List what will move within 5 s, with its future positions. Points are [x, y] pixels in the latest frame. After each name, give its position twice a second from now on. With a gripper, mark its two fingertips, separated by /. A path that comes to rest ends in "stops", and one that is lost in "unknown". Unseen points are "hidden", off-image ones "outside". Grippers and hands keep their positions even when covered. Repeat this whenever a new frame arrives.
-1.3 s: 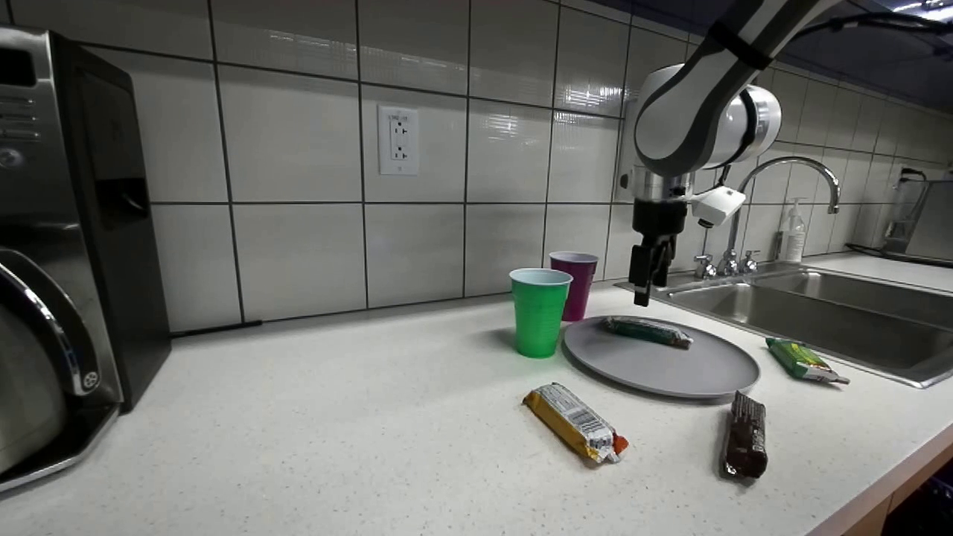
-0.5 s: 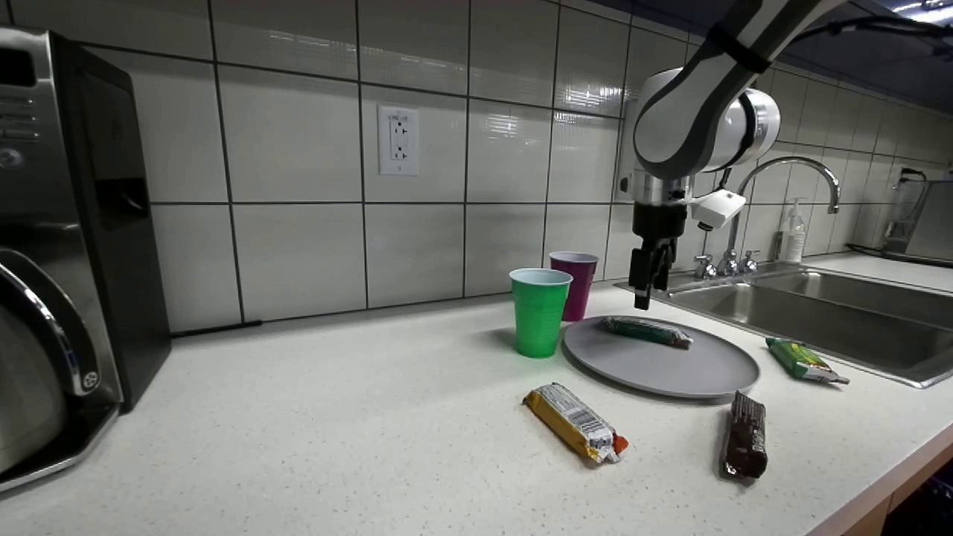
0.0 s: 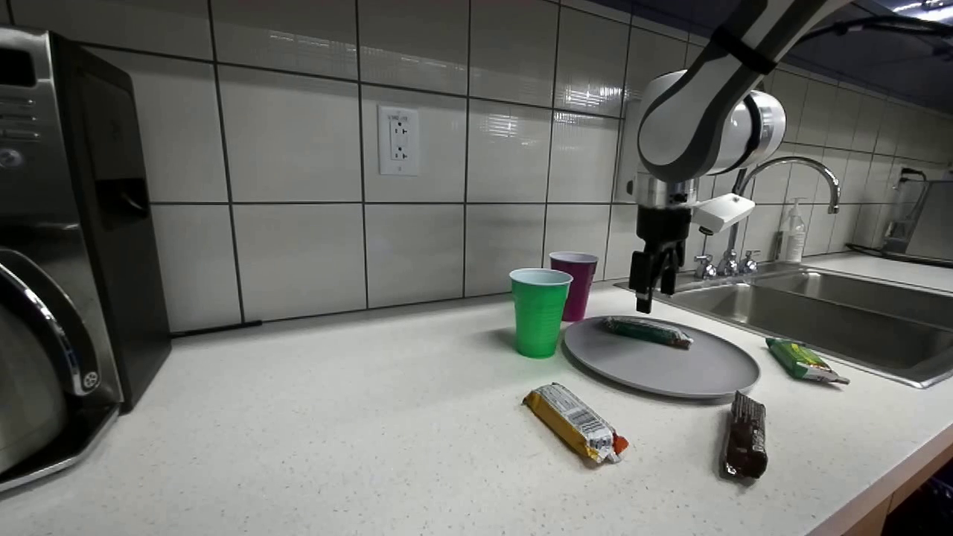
gripper: [665, 294]/[646, 313] [686, 287]/[664, 305] [718, 283]/[690, 303] [740, 296]/[704, 316] [768, 304]/[723, 321] [794, 313]/[743, 329] [833, 316]/[774, 328] [858, 325]/[794, 333] [872, 327]/[806, 332] [857, 339]/[792, 342] [852, 338]/[787, 341]

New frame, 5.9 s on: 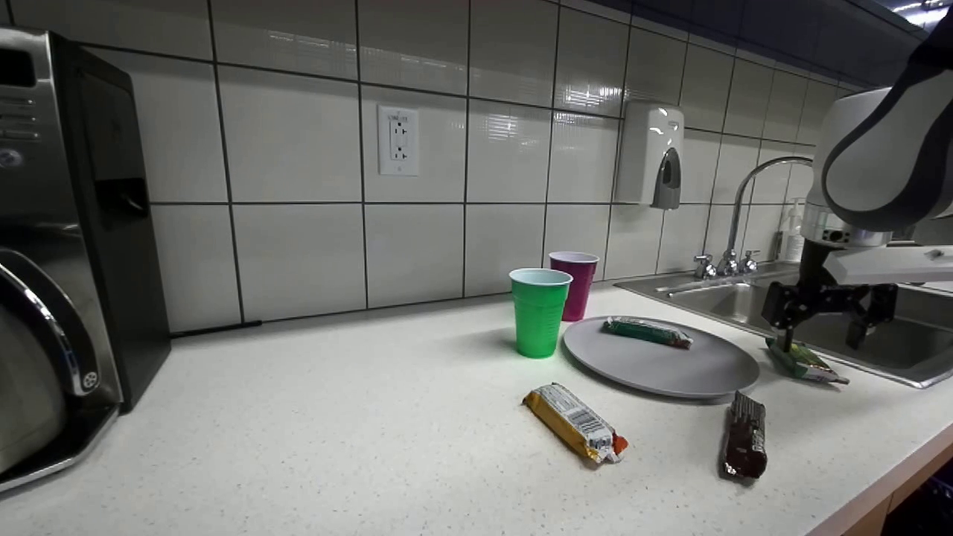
light green snack bar: [804, 362] [804, 362] [804, 362] [804, 362] [804, 362] [802, 358] [795, 345] [777, 327] [781, 326] [772, 326] [733, 322]
gripper: [850, 346]/[787, 351] [849, 346]/[786, 350] [839, 347]/[777, 351] [831, 354]/[769, 357] [813, 361]/[770, 362] [800, 360]/[771, 362] [798, 334]/[771, 335] [787, 311]/[761, 314] [796, 311]/[769, 314] [789, 312]/[762, 315] [759, 304]/[734, 307]

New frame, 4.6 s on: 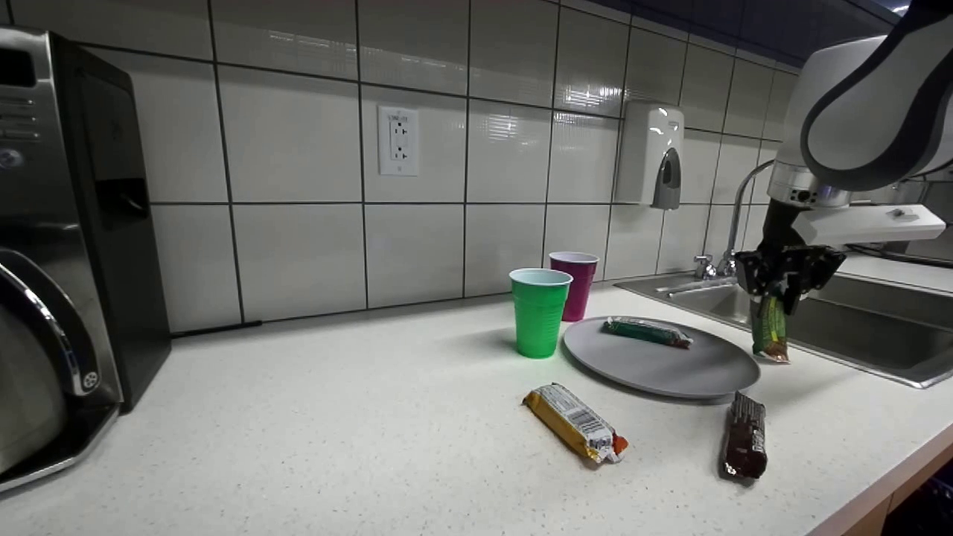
light green snack bar: [770, 326] [723, 320] [683, 326] stops
gripper: [784, 312]/[758, 315] [752, 299]/[727, 302] [724, 271]/[699, 272] [716, 274]/[690, 276] [737, 276]/[687, 282] [750, 297]/[702, 302] stops

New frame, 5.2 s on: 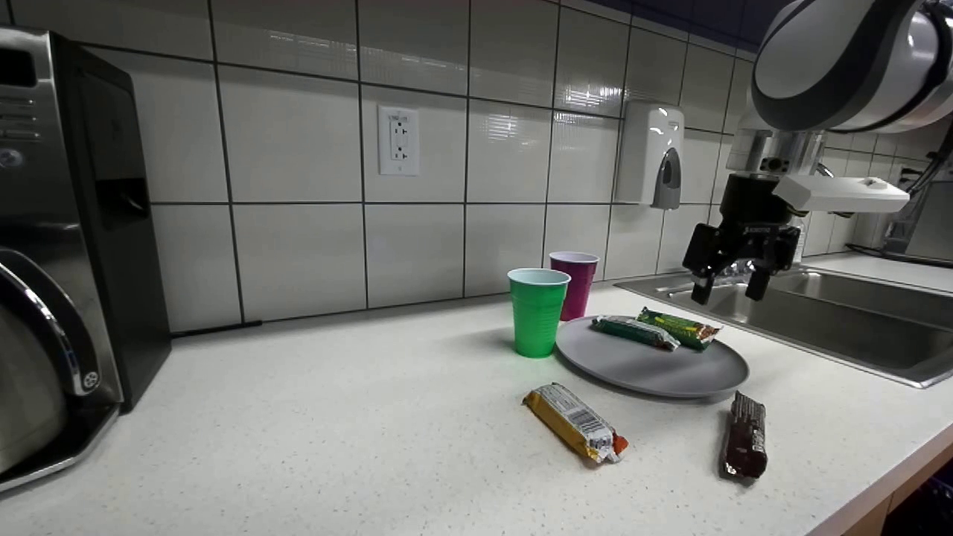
gripper: [750, 298]/[702, 304] [748, 300]/[700, 304] [727, 305]/[677, 306] [724, 328]/[671, 330] [740, 342]/[674, 344] [763, 347]/[685, 347] [781, 343]/[700, 342] [789, 354]/[704, 352] [797, 373]/[704, 366] [785, 398]/[692, 389] [785, 420]/[692, 411]

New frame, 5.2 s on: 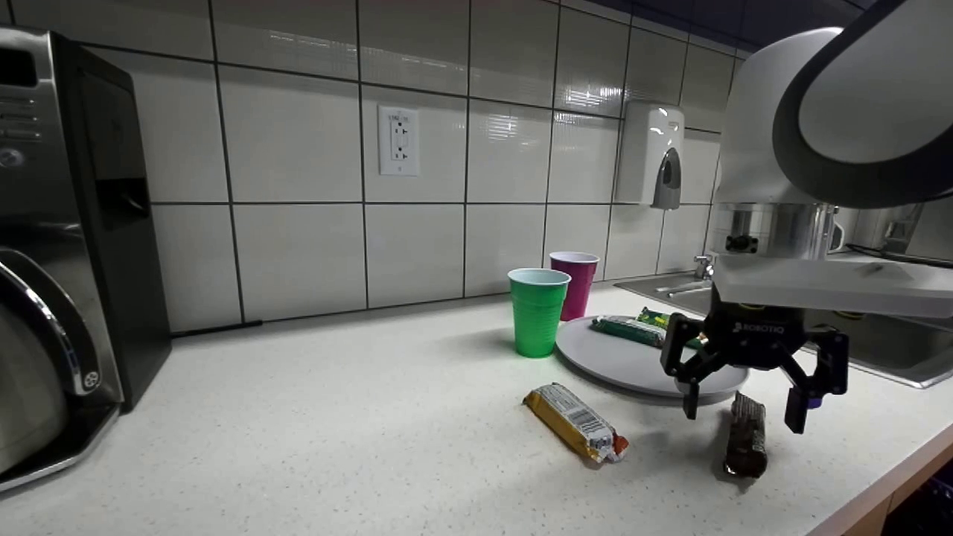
dark brown snack bar: [746, 436] [746, 436] [743, 439] [742, 430] [737, 392] [729, 359] [711, 353] [695, 359] [682, 363] stops
gripper: [787, 425]/[693, 416] [764, 435]/[709, 430] [746, 436]/[728, 435] [744, 431]/[729, 430] [738, 387]/[724, 387] [732, 361]/[718, 359] [712, 352]/[699, 351] [702, 366]/[690, 365] [688, 365]/[672, 363] [706, 364]/[648, 357] [709, 363]/[646, 356]

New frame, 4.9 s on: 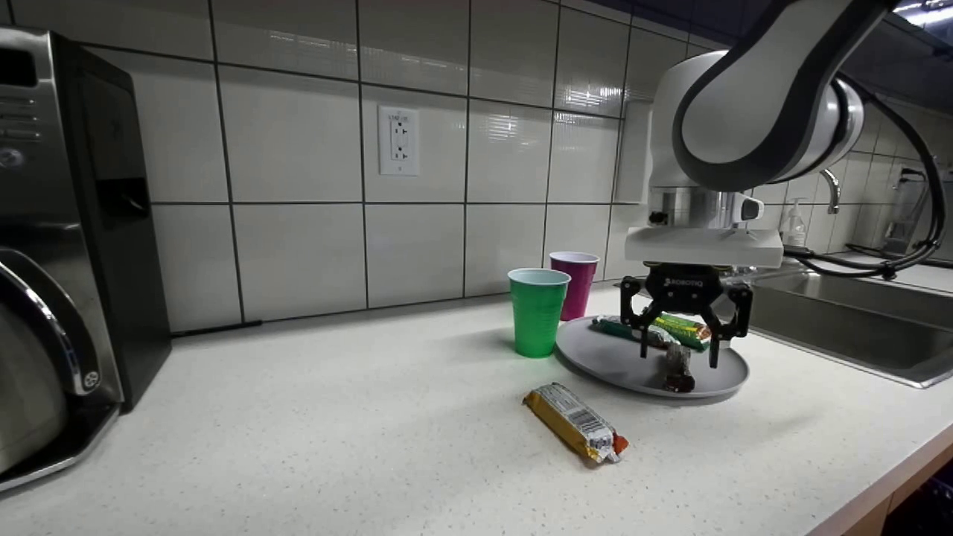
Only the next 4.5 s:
gripper: [709, 363]/[646, 356] [709, 363]/[646, 356] [710, 364]/[646, 357] [715, 359]/[641, 351] [693, 351]/[620, 346] [668, 347]/[595, 347] [645, 353]/[573, 357] [620, 365]/[549, 377] [609, 394]/[539, 413] [599, 407]/[532, 426]

